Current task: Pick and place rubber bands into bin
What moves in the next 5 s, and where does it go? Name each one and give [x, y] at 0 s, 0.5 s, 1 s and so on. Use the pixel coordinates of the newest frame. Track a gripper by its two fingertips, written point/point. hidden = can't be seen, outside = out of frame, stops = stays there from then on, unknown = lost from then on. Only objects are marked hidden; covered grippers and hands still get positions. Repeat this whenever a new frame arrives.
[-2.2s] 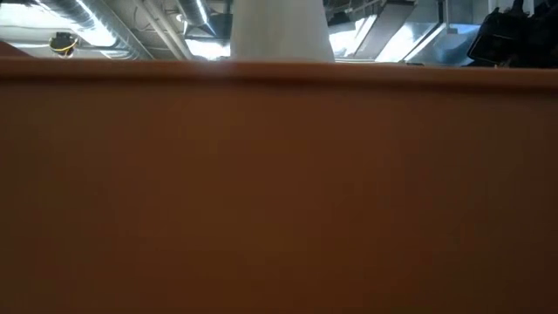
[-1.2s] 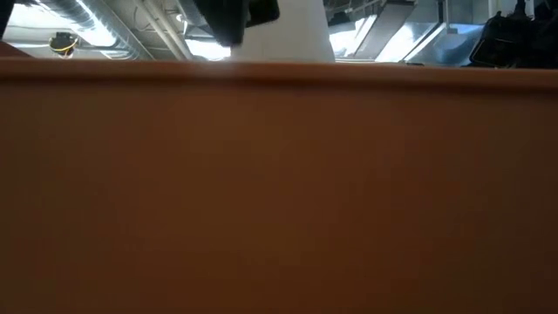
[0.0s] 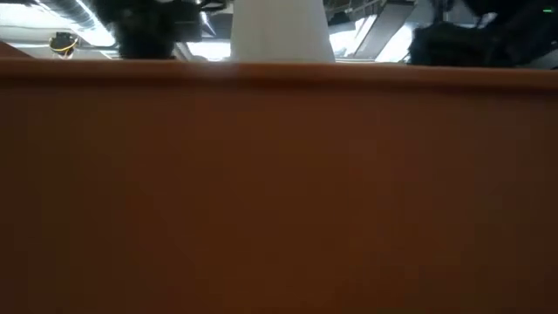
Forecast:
green rubber band: hidden hidden hidden [384, 7] [257, 38] hidden hidden hidden hidden hidden hidden
left gripper: [144, 109]/[166, 109] [149, 117]/[171, 114] [153, 122]/[174, 118] [151, 122]/[173, 118] [149, 123]/[171, 119] [143, 121]/[164, 117] [131, 114]/[153, 110] [69, 104]/[90, 101] outside outside outside
right gripper: [445, 126]/[471, 126] [396, 135]/[414, 135] [375, 129]/[386, 129] [375, 54]/[383, 55] [269, 34]/[280, 35] [310, 88]/[344, 90] [366, 12]/[384, 10] outside outside outside outside

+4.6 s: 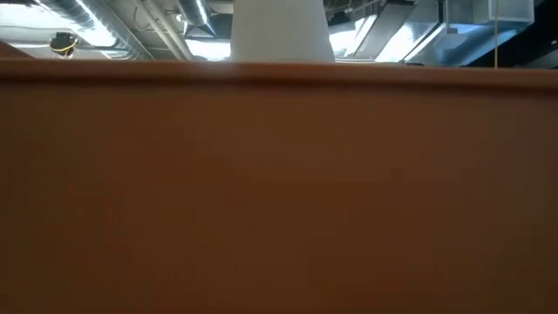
left gripper: outside outside outside outside outside outside outside outside [137, 104]/[158, 101] [123, 102]/[144, 99] [109, 100]/[129, 98]
right gripper: outside outside outside outside outside outside outside outside [408, 92]/[431, 92] [407, 118]/[429, 118] [405, 144]/[427, 144]

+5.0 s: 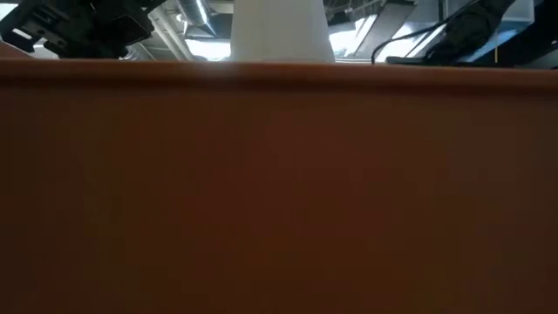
dark teal rubber band: hidden hidden hidden [350, 56] [392, 51] hidden hidden hidden hidden hidden hidden
left gripper: [109, 100]/[129, 98] [111, 100]/[131, 98] [114, 100]/[134, 98] [115, 101]/[135, 98] [115, 102]/[135, 99] [121, 103]/[141, 101] [142, 107]/[163, 105] [218, 118]/[244, 118] [235, 135]/[266, 133] [237, 138]/[266, 135] [243, 138]/[260, 136]
right gripper: [405, 144]/[427, 144] [421, 125]/[433, 125] [390, 82]/[398, 83] [365, 39]/[374, 39] [406, 47]/[417, 47] [454, 37]/[471, 35] [467, 36]/[487, 33] [337, 70]/[350, 70] [352, 51]/[366, 52] [350, 58]/[363, 60] [393, 95]/[412, 95]

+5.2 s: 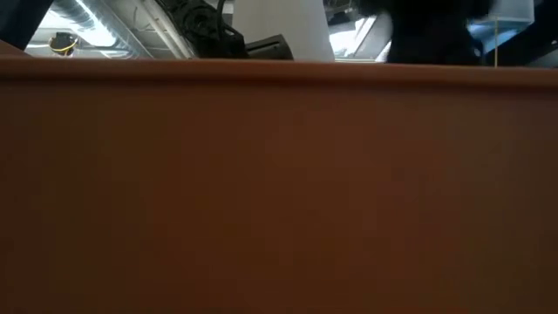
red rubber band: hidden hidden hidden [323, 47] [328, 11] [242, 34] [169, 33] hidden hidden hidden hidden
left gripper: [246, 138]/[258, 136] [258, 126]/[267, 126] [276, 98]/[282, 98] [304, 27]/[311, 25] outside outside [157, 8]/[167, 7] outside [230, 37]/[242, 36] [198, 85]/[214, 83] [162, 93]/[181, 89]
right gripper: [410, 109]/[432, 109] [510, 122]/[530, 122] [532, 135]/[551, 135] [536, 135]/[554, 135] [537, 135]/[555, 135] [537, 135]/[555, 135] [537, 135]/[555, 135] [535, 133]/[554, 133] [514, 123]/[535, 123] [445, 123]/[468, 123] [365, 132]/[391, 132]

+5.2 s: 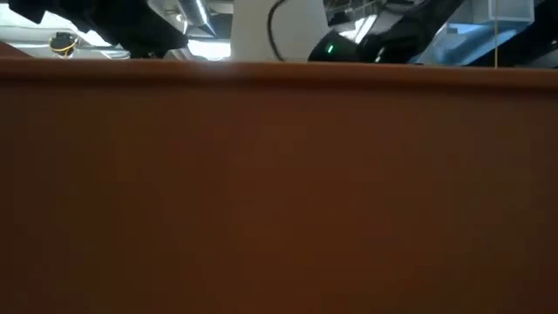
left gripper: [157, 92]/[176, 87] [158, 92]/[177, 87] [159, 92]/[178, 87] [167, 92]/[188, 86] [169, 91]/[191, 85] [168, 91]/[190, 84] [167, 90]/[189, 84] [173, 89]/[194, 83] [178, 87]/[200, 82] [189, 94]/[214, 90] [157, 106]/[187, 106]
right gripper: [336, 135]/[362, 135] [342, 145]/[357, 145] [342, 141]/[350, 141] outside outside outside [417, 87]/[440, 91] [382, 68]/[401, 71] [348, 49]/[361, 51] [438, 96]/[458, 97] [500, 113]/[522, 113]

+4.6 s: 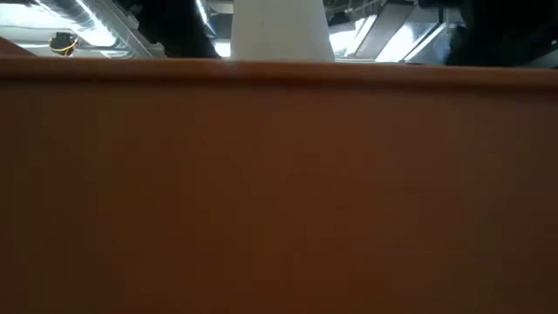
dark teal rubber band: hidden hidden hidden hidden hidden hidden hidden [279, 26] [394, 29] hidden hidden
left gripper: [192, 96]/[218, 92] [148, 109]/[179, 109] [131, 131]/[166, 129] [128, 134]/[156, 132] [133, 133]/[155, 132] [144, 130]/[160, 129] [155, 127]/[165, 127] outside outside outside [221, 72]/[239, 72]
right gripper: [462, 109]/[484, 109] [510, 113]/[532, 113] [510, 113]/[532, 113] [507, 115]/[529, 115] [506, 115]/[528, 115] [507, 115]/[528, 115] [507, 114]/[529, 114] [507, 113]/[529, 113] [511, 115]/[532, 115] [513, 117]/[535, 117] [514, 118]/[536, 118]

